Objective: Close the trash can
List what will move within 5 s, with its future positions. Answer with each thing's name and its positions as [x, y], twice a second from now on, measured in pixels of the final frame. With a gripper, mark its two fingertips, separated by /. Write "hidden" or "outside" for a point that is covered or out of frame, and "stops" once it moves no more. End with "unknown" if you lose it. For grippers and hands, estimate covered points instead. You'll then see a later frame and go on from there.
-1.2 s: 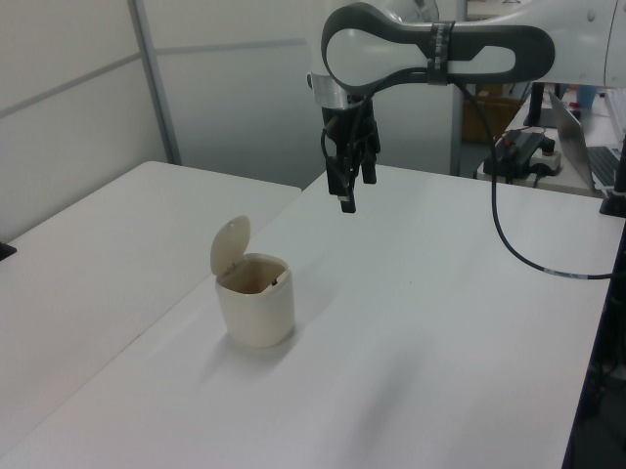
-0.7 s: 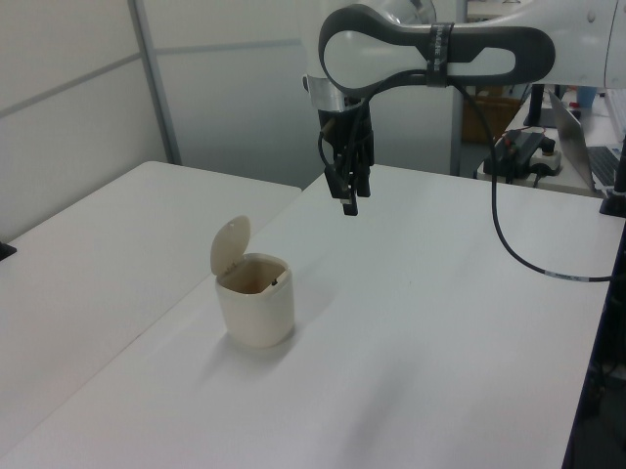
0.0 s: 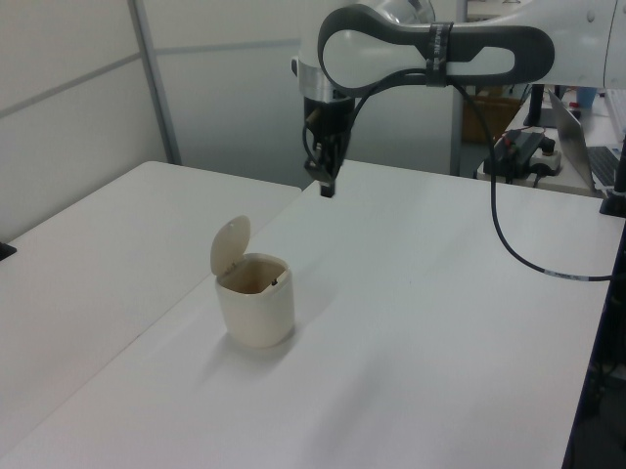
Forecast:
cream trash can lid: [230, 245] [230, 245] [230, 245] [230, 245] [230, 245] [232, 246] [241, 254] [250, 269] [253, 275] stops
gripper: [326, 193]/[326, 194] [256, 176]/[256, 176] [228, 214]/[228, 214] [227, 215]/[227, 215] [222, 209]/[222, 209] [220, 220]/[220, 220] [250, 233]/[249, 233] [261, 271]/[261, 271] [259, 278]/[259, 278] [287, 247]/[287, 248] [348, 231]/[347, 232]

